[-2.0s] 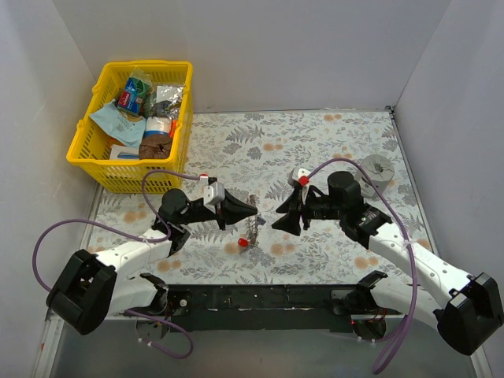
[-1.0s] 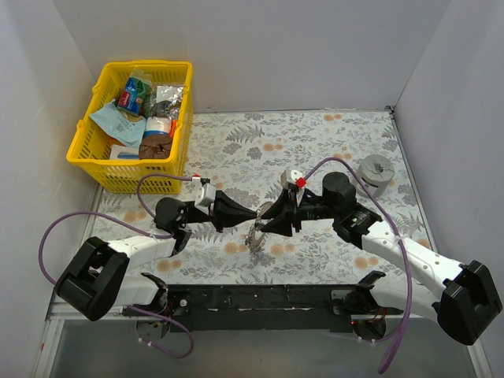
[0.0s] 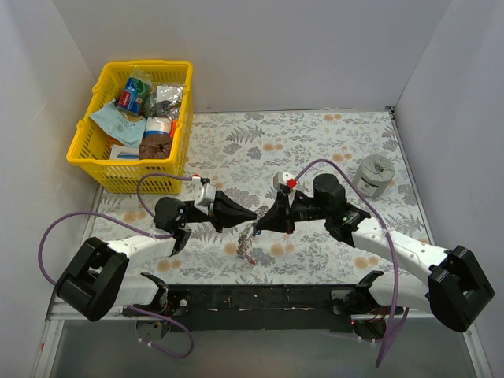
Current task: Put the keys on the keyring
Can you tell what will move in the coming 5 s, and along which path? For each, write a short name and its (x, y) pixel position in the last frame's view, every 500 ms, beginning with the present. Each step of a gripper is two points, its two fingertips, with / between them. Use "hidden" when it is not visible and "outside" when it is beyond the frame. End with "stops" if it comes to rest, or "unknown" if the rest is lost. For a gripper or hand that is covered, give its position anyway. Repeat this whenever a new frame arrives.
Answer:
large metal keyring disc: (253, 228) (249, 227) (257, 227) (253, 228) (251, 228) (253, 228) (259, 233) (261, 239) (264, 240) (265, 235) (266, 224)
key with red tag: (250, 259) (243, 257) (264, 259) (251, 259) (240, 254) (249, 255) (259, 259) (260, 270) (260, 269) (260, 264) (264, 255)
key with blue tag: (258, 232) (254, 233) (256, 227) (255, 227) (256, 228) (256, 228) (261, 233) (259, 245) (250, 261) (251, 256) (263, 250)
key with black tag: (242, 251) (235, 253) (252, 257) (243, 256) (241, 253) (248, 253) (253, 254) (255, 259) (255, 255) (258, 252) (268, 246)
robot's left gripper: (257, 214)/(257, 216) (257, 216)/(257, 218) (255, 214)/(255, 216) (255, 214)/(255, 216) (255, 214)/(255, 216) (256, 215)/(256, 217) (255, 207)/(255, 217) (264, 216)/(264, 228) (267, 225)/(267, 227) (268, 221)/(268, 223) (267, 210)/(267, 212)
robot's right gripper: (256, 226)/(256, 226) (252, 227)/(252, 227) (260, 228)/(262, 214) (258, 224)/(258, 217) (254, 221)/(254, 220) (254, 220)/(254, 220) (258, 225)/(258, 225) (262, 229)/(262, 229) (265, 229)/(265, 229) (266, 229)/(268, 220) (268, 226)/(271, 215)

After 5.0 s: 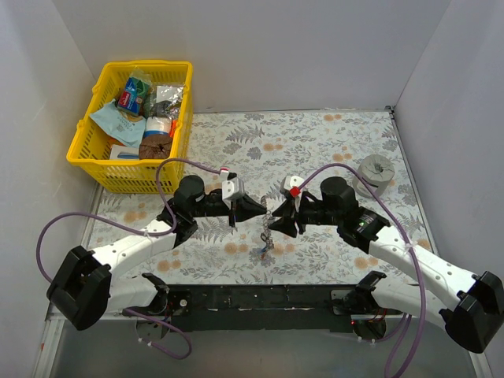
key with red tag: (264, 254) (259, 252) (259, 252) (251, 248) (245, 245) (250, 249) (255, 253) (264, 253) (270, 251) (268, 246) (270, 242)
key with blue tag: (264, 250) (259, 248) (262, 232) (265, 226) (266, 231) (264, 241) (262, 251) (264, 251) (267, 246) hidden hidden
key with black tag: (269, 246) (259, 248) (256, 248) (250, 245) (246, 242) (250, 244) (253, 246) (262, 247) (267, 251) stops
robot's left gripper: (267, 209)/(267, 212) (264, 210)/(264, 213) (263, 211)/(263, 213) (264, 210)/(264, 213) (264, 211)/(264, 213) (263, 212)/(263, 215) (263, 211)/(263, 214) (262, 214)/(262, 217) (263, 215)/(263, 217) (274, 203)/(274, 205) (259, 228)/(260, 229)
robot's right gripper: (268, 226)/(271, 215) (270, 221)/(273, 211) (268, 223)/(270, 212) (266, 219)/(266, 217) (263, 219)/(263, 219) (261, 219)/(261, 219) (260, 219)/(260, 219) (266, 224)/(270, 207) (268, 221)/(273, 202) (270, 219)/(277, 198) (270, 222)/(278, 202)

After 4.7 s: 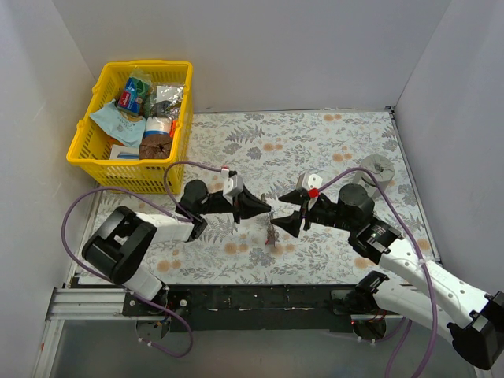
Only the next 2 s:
large metal keyring disc: (269, 218) (267, 230) (267, 235) stops
key with black tag: (272, 240) (264, 254) (260, 261) stops
robot's left gripper: (271, 207)/(272, 209) (254, 231)/(254, 233) (246, 213)/(256, 237) (243, 199)/(260, 212) (217, 188)/(242, 188)
robot's right gripper: (270, 219)/(278, 199) (270, 222)/(277, 202) (269, 223)/(277, 202) (270, 216)/(284, 197) (303, 193)/(326, 191)

